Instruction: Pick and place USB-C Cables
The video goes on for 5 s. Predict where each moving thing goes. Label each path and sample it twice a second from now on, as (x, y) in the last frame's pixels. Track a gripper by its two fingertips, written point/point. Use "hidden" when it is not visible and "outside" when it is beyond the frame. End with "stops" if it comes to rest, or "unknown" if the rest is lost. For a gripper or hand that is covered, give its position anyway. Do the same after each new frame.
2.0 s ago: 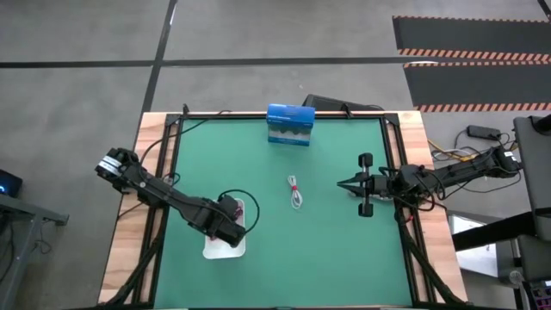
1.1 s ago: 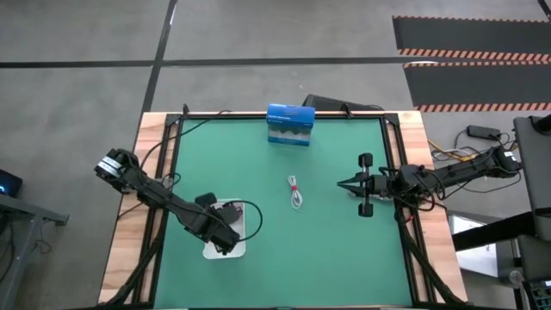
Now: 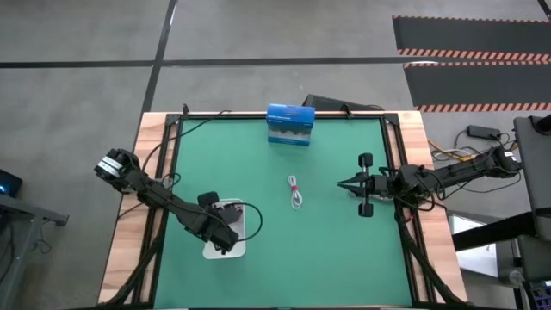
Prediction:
robot's left gripper: (225, 220)/(225, 221) (228, 219)/(229, 220) (229, 218)/(229, 219) (229, 216)/(230, 221) (232, 221)/(234, 226) (247, 225)/(249, 230) (269, 231)/(268, 237) (277, 231)/(276, 238) (271, 225)/(270, 231) (260, 204)/(260, 211) (255, 199)/(256, 206)
robot's right gripper: (337, 184)/(337, 184) (337, 184)/(337, 184) (337, 184)/(337, 184) (337, 184)/(337, 184) (337, 184)/(337, 184) (337, 184)/(337, 184) (338, 185)/(338, 185) (329, 201)/(329, 201) (325, 206)/(325, 206) (360, 200)/(360, 200) (365, 196)/(365, 196)

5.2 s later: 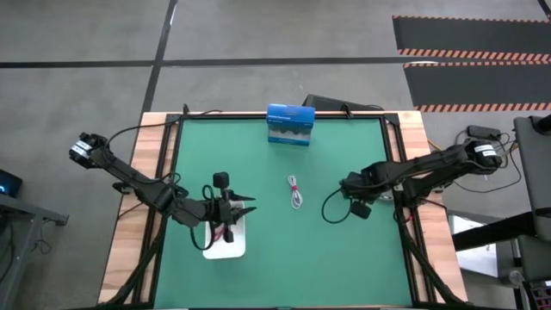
gray coiled cable: (371, 195) (371, 195) (371, 195) (371, 195) (371, 198) (370, 203) (346, 194) (318, 192) (299, 201) (292, 207) (292, 209)
robot's left gripper: (255, 199)/(256, 206) (253, 200)/(254, 206) (253, 199)/(253, 205) (253, 199)/(253, 205) (253, 199)/(253, 205) (253, 199)/(253, 206) (253, 199)/(254, 206) (255, 200)/(256, 207) (269, 211)/(270, 217) (277, 215)/(278, 222) (283, 210)/(285, 216)
robot's right gripper: (364, 196)/(364, 196) (363, 200)/(366, 195) (358, 199)/(363, 192) (360, 199)/(365, 192) (359, 200)/(362, 195) (359, 198)/(359, 197) (338, 190)/(338, 190) (310, 189)/(311, 188) (294, 200)/(294, 200) (292, 204)/(292, 203) (291, 208)/(291, 207)

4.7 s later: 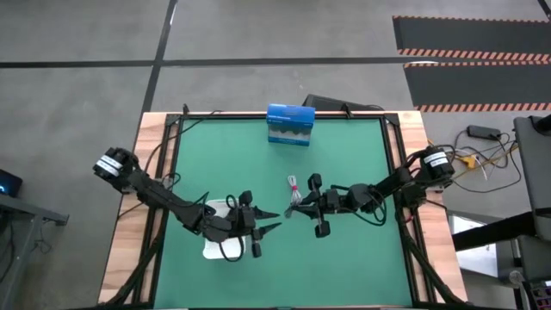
gray coiled cable: (291, 208) (292, 209) (292, 209) (292, 209) (291, 209) (283, 208) (263, 209) (235, 224) (217, 240) (218, 237) (220, 232)
robot's left gripper: (280, 215)/(281, 221) (283, 205)/(286, 214) (289, 204)/(294, 216) (294, 205)/(297, 213) (295, 209)/(296, 210) (292, 209)/(292, 211) (269, 209)/(270, 210) (236, 225)/(237, 225) (220, 237)/(222, 237) (223, 233)/(224, 234) (225, 227)/(226, 228)
robot's right gripper: (291, 206)/(291, 205) (291, 208)/(291, 207) (291, 208)/(291, 207) (291, 208)/(291, 207) (291, 210)/(291, 205) (292, 211)/(291, 202) (301, 209)/(299, 200) (306, 209)/(305, 201) stops

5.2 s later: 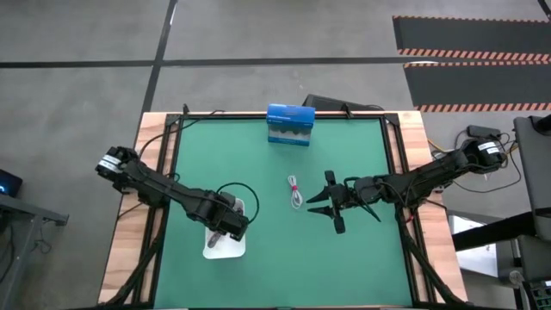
robot's left gripper: (224, 227)/(225, 228) (226, 228)/(227, 229) (229, 230)/(230, 231) (229, 231)/(231, 231) (228, 230)/(232, 232) (231, 235)/(235, 237) (250, 224)/(253, 227) (271, 226)/(271, 231) (273, 225)/(273, 231) (274, 223)/(273, 229) (257, 210)/(257, 216)
robot's right gripper: (307, 210)/(306, 204) (307, 210)/(306, 204) (307, 210)/(306, 204) (307, 210)/(306, 204) (307, 210)/(306, 204) (307, 210)/(306, 204) (307, 210)/(306, 204) (308, 213)/(307, 207) (302, 209)/(303, 204) (295, 211)/(296, 206) (295, 198)/(297, 193)

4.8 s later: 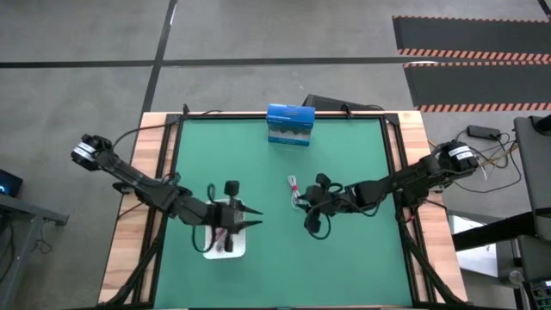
white cable with red tie: (294, 192) (294, 192) (294, 191) (295, 190) (293, 194) (287, 203) (288, 213) (289, 222) stops
robot's left gripper: (263, 214)/(263, 220) (252, 203)/(252, 209) (249, 202)/(249, 208) (249, 202)/(249, 208) (249, 202)/(249, 208) (249, 203)/(249, 209) (249, 203)/(249, 209) (262, 212)/(262, 218) (270, 216)/(270, 223) (279, 216)/(279, 228) (286, 221)/(285, 234)
robot's right gripper: (295, 205)/(296, 199) (295, 196)/(297, 188) (295, 198)/(299, 189) (296, 198)/(299, 192) (298, 195)/(298, 195) (293, 204)/(293, 204) (285, 217)/(285, 217) (293, 225)/(293, 225) stops

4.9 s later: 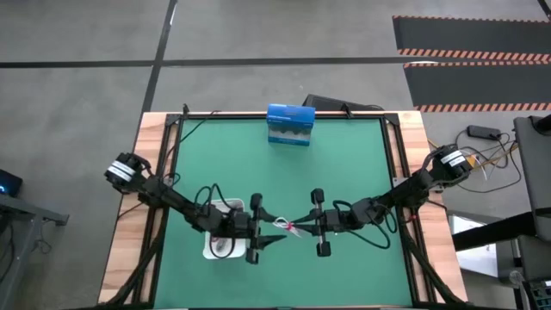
white cable with red tie: (287, 226) (287, 226) (287, 226) (282, 229) (258, 225) (231, 219) (222, 224) (222, 219) stops
robot's left gripper: (285, 221)/(285, 234) (286, 222)/(286, 228) (286, 225)/(286, 225) (285, 228)/(285, 228) (274, 225)/(274, 226) (236, 215)/(236, 215) (223, 223)/(224, 223) (227, 215)/(227, 216) stops
robot's right gripper: (291, 223)/(291, 223) (291, 223)/(291, 223) (290, 224)/(290, 217) (291, 223)/(291, 211) (302, 213)/(303, 201) (306, 209)/(307, 198) stops

